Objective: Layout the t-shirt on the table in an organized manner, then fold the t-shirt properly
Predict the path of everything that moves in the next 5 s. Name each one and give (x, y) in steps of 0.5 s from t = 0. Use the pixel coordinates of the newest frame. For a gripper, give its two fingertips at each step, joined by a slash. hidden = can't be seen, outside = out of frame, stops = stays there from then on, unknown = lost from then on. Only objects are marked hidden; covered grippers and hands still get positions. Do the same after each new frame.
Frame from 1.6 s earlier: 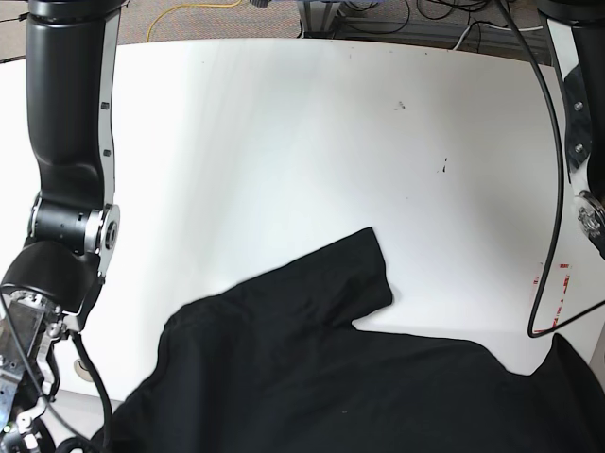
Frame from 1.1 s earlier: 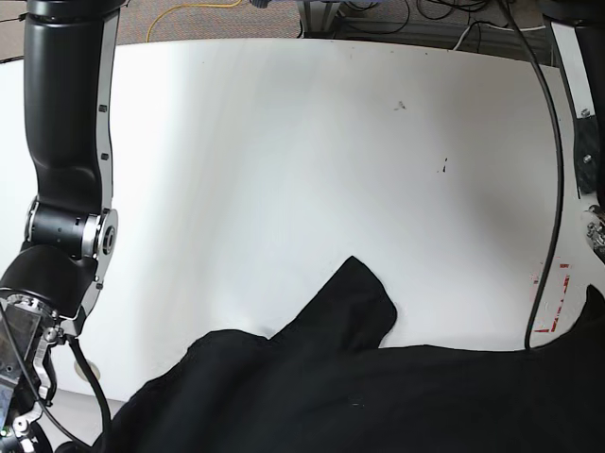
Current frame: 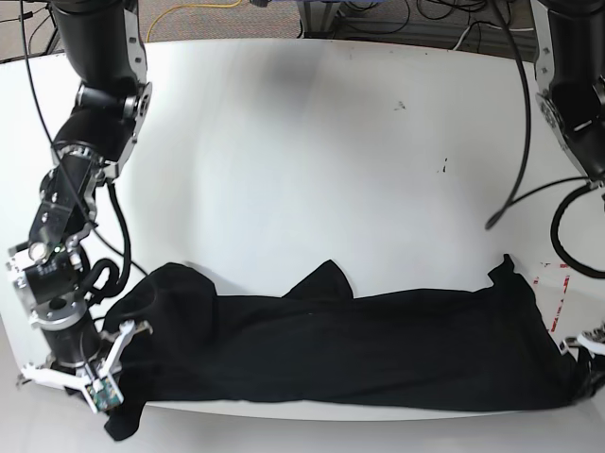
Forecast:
black t-shirt: (336, 345) (346, 290) (355, 235) (363, 213) (370, 190) (374, 176) stops
robot's left gripper: (576, 407)/(575, 407) (542, 281)/(541, 281) (550, 172)/(549, 172) (566, 114)/(565, 114) (575, 101)/(562, 98) (596, 125)/(572, 120) outside outside/(603, 261) outside/(591, 267) outside/(591, 267) (603, 249)/(581, 253)
robot's right gripper: (110, 415)/(108, 415) (143, 295)/(142, 296) (175, 206)/(173, 207) (177, 145)/(176, 145) (196, 124)/(167, 134) (191, 138)/(148, 150) (189, 241)/(144, 250) (200, 295)/(161, 300) (220, 303)/(186, 303) (251, 290)/(218, 289) (247, 282)/(236, 282)

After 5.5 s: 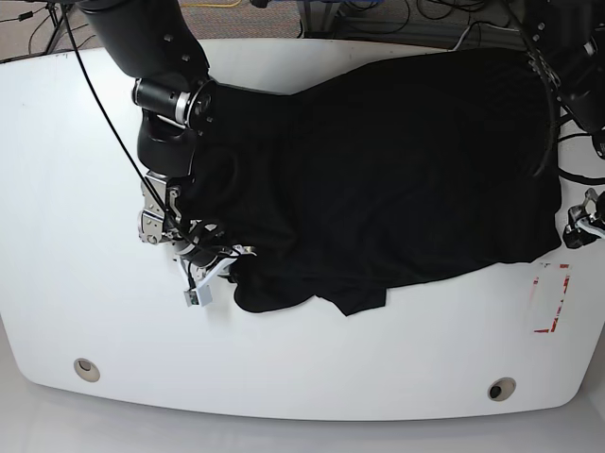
black t-shirt: (374, 176) (374, 176) (373, 175) (372, 176) (369, 186) (369, 221) (386, 321) (404, 421) (343, 368) (291, 304) (271, 279)
robot's left gripper: (590, 242)/(571, 249) (572, 234)/(547, 243) (552, 235)/(530, 242) (536, 237)/(535, 237) (571, 284)/(570, 284) (572, 344)/(571, 344) outside outside (584, 393)/(583, 392) (543, 243)/(541, 243) (530, 202)/(529, 201)
robot's right gripper: (242, 279)/(240, 279) (242, 279)/(240, 279) (242, 279)/(241, 279) (231, 274)/(229, 274) (195, 285)/(193, 286) (175, 330)/(173, 331) outside outside (91, 382)/(88, 382) (143, 226)/(141, 227) (154, 179)/(152, 180)

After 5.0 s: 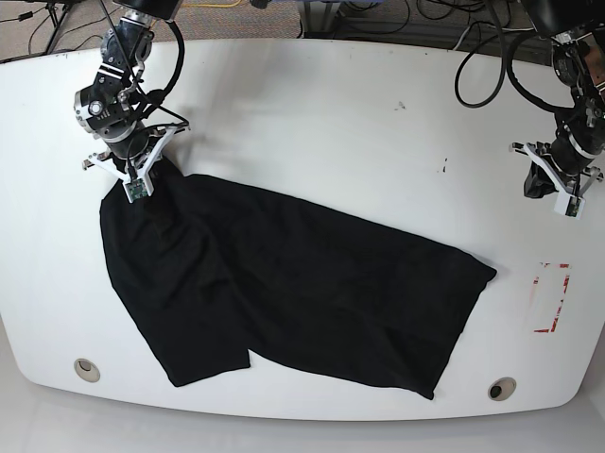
black t-shirt: (271, 279) (271, 279) (271, 279) (271, 279) (273, 278) (290, 265) (315, 239) (319, 226) stops
robot's left gripper: (530, 202)/(529, 201) (544, 273)/(523, 273) (527, 299)/(500, 305) (497, 280)/(470, 285) (475, 276)/(474, 276) (511, 234)/(510, 234) (540, 190)/(538, 190) (548, 180)/(543, 178) (580, 201)/(551, 190) (549, 257)/(521, 251) (516, 247)/(491, 244)
robot's right gripper: (154, 179)/(152, 180) (153, 184)/(151, 184) (159, 187)/(157, 188) (161, 189)/(159, 190) (160, 189)/(158, 190) (143, 183)/(141, 183) (147, 164)/(145, 164) (149, 154)/(147, 155) (148, 157)/(146, 157) (149, 161)/(147, 161) (151, 163)/(149, 164)

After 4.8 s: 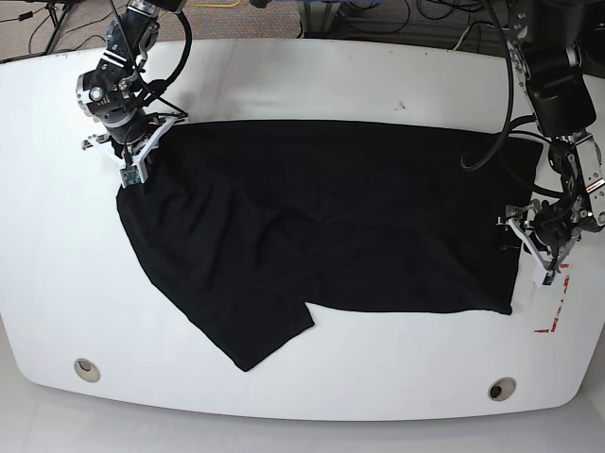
robot's left gripper: (523, 254)/(497, 250) (511, 244)/(495, 243) (507, 242)/(498, 241) (511, 241)/(501, 239) (515, 238)/(504, 235) (513, 231)/(503, 228) (541, 242)/(516, 238) (517, 242)/(491, 238) (509, 241)/(491, 238) (504, 240)/(496, 239) (505, 237)/(504, 237)

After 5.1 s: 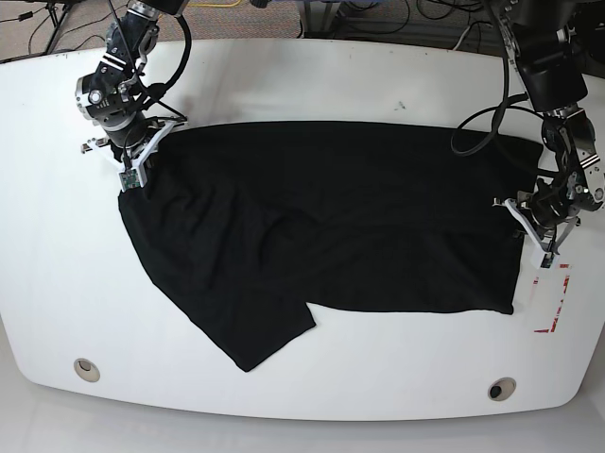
black t-shirt: (320, 225) (323, 226) (325, 226) (327, 223) (328, 221) (328, 220) (328, 220) (328, 220) (327, 218) (325, 213) (322, 208)
robot's left gripper: (509, 237)/(508, 237) (525, 236)/(524, 236) (536, 215)/(535, 215) (536, 193)/(535, 193) (537, 194)/(535, 193) (536, 194)/(534, 193) (536, 194)/(535, 193) (536, 195)/(535, 195) (537, 193)/(536, 192) (548, 185)/(547, 184) (543, 169)/(542, 169)
robot's right gripper: (151, 168)/(148, 168) (150, 169)/(148, 169) (151, 169)/(149, 169) (148, 172)/(146, 172) (170, 161)/(121, 171) (189, 204)/(140, 213) (196, 198)/(160, 204) (178, 197)/(174, 198) (156, 182)/(153, 183) (161, 144)/(158, 145) (164, 122)/(161, 122)

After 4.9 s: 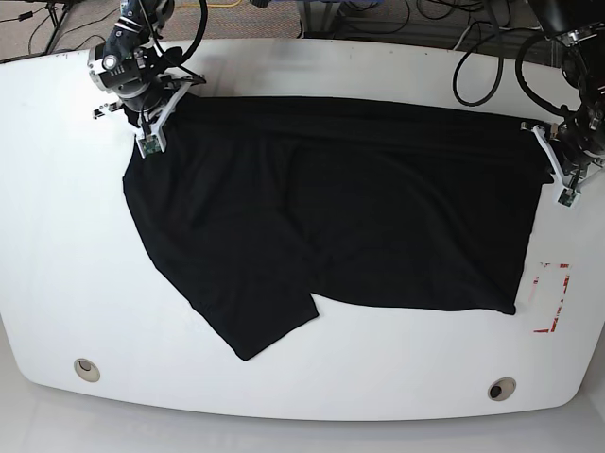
black t-shirt: (322, 209) (319, 205) (317, 203) (317, 203) (317, 203) (317, 203) (317, 202) (317, 194) (318, 170) (320, 165) (327, 167)
robot's left gripper: (546, 173)/(545, 173) (542, 173)/(541, 173) (533, 177)/(532, 176) (545, 192)/(524, 182) (559, 219)/(532, 207) (536, 174)/(511, 164) (535, 157)/(512, 147) (536, 141)/(512, 131) (546, 110)/(522, 99) (557, 121)/(532, 108) (587, 160)/(560, 151)
robot's right gripper: (164, 125)/(160, 125) (164, 113)/(161, 114) (163, 111)/(160, 112) (171, 109)/(148, 115) (169, 130)/(141, 135) (168, 123)/(140, 126) (158, 117)/(133, 118) (146, 109)/(121, 112) (139, 89)/(113, 93) (129, 92)/(103, 97) (123, 128)/(96, 132)

